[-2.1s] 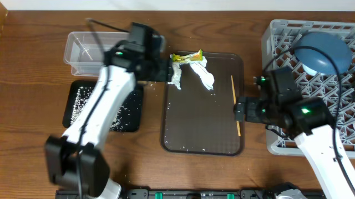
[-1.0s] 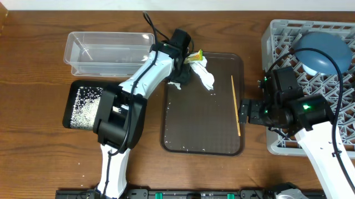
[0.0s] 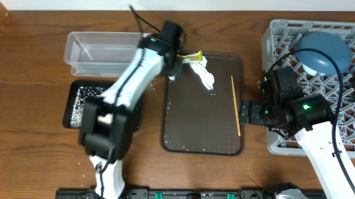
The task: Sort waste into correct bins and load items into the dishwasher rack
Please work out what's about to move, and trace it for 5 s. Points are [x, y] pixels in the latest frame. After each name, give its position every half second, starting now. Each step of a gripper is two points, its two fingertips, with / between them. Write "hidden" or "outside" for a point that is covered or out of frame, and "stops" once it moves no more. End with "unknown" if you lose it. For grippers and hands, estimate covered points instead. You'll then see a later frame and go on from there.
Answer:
small crumpled white napkin: [172, 69] [146, 59] [140, 57] [140, 57] [140, 57] [140, 57] [140, 57] [140, 57] hidden hidden hidden
yellow-green snack wrapper: [186, 57] [186, 57] [186, 57] [186, 57] [186, 57] [187, 56] [188, 56] [192, 56] [190, 51] [186, 45] [174, 39]
robot's left gripper: [168, 67]/[169, 67] [130, 42]/[138, 42] [140, 43]/[157, 43] [166, 54]/[182, 59] [174, 58]/[189, 65] [175, 60]/[190, 66] [177, 56]/[191, 64] [187, 58]/[199, 68] [191, 61]/[195, 65] [189, 70]/[189, 70] [170, 40]/[170, 40]

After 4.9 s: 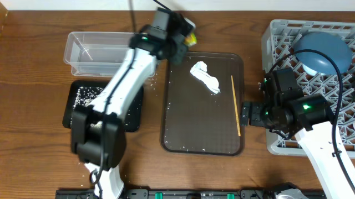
yellow-green snack wrapper: [184, 40] [139, 39] [117, 53] [113, 56] stops
long twisted white napkin: [205, 77] [205, 77] [205, 77] [205, 77] [203, 77] [192, 77] [152, 48] [112, 56] stops
robot's left gripper: [177, 45]/[178, 45] [132, 32]/[142, 35] [158, 42]/[172, 46] [187, 66]/[202, 67] [198, 72]/[203, 73] [185, 72]/[186, 72] [127, 31]/[129, 31] [104, 37]/[109, 36] [108, 70]/[119, 67] [109, 96]/[121, 93] [114, 93]/[127, 91]
robot's right gripper: [242, 116]/[271, 120] [242, 117]/[271, 121] [242, 117]/[271, 121] [242, 118]/[272, 123] [242, 119]/[272, 124] [242, 120]/[272, 124] [242, 120]/[272, 125] [242, 121]/[273, 125] [239, 106]/[268, 110] [222, 90]/[246, 91] [217, 108]/[237, 108]

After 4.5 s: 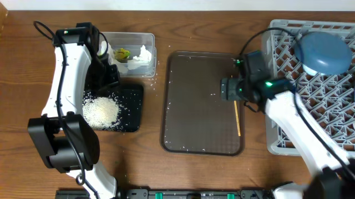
wooden chopstick: [236, 106] [232, 106] [228, 106] [226, 107] [227, 107] [255, 91] [272, 92] [280, 95] hidden hidden hidden
robot's left gripper: [109, 96]/[121, 93] [114, 93]/[127, 91] [115, 92]/[127, 90] [115, 92]/[128, 90] [115, 92]/[128, 90] [115, 92]/[128, 90] [115, 92]/[128, 90] [115, 92]/[128, 90] [115, 92]/[128, 90] [116, 91]/[129, 90] [131, 84]/[143, 84]
robot's right gripper: [222, 90]/[246, 91] [217, 108]/[237, 108] [221, 112]/[231, 112] [227, 116]/[228, 116] [228, 116]/[228, 116] [250, 100]/[250, 100] [278, 105]/[278, 105] [279, 107]/[280, 107] [280, 107]/[286, 107] [271, 107]/[295, 109] [264, 76]/[285, 79]

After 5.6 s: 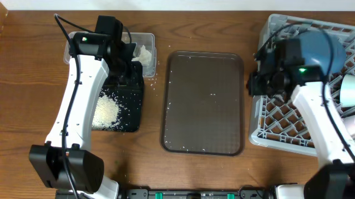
robot's left gripper: [130, 84]/[143, 84] [130, 84]/[143, 84] [130, 84]/[143, 84] [127, 76]/[149, 76] [116, 102]/[141, 102] [109, 96]/[136, 99] [104, 104]/[133, 108] stops
robot's right gripper: [247, 88]/[249, 88] [260, 112]/[260, 112] [269, 114]/[269, 114] [253, 84]/[268, 86] [269, 101]/[298, 109] [277, 111]/[308, 118] [276, 119]/[308, 126] [276, 119]/[308, 126] [273, 121]/[305, 127] [267, 133]/[299, 134] [259, 114]/[290, 112]

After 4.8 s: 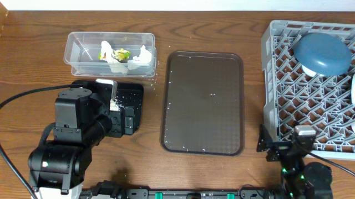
robot's left gripper: [103, 104]/[135, 109] [103, 104]/[135, 109] [103, 104]/[135, 109] [103, 104]/[135, 109] [103, 104]/[135, 109] [103, 104]/[135, 109] [103, 105]/[135, 111] [108, 112]/[138, 119] [103, 105]/[134, 109] [106, 112]/[135, 115] [106, 112]/[135, 115]
robot's right gripper: [262, 124]/[293, 122] [257, 111]/[288, 108] [255, 115]/[286, 111] stops

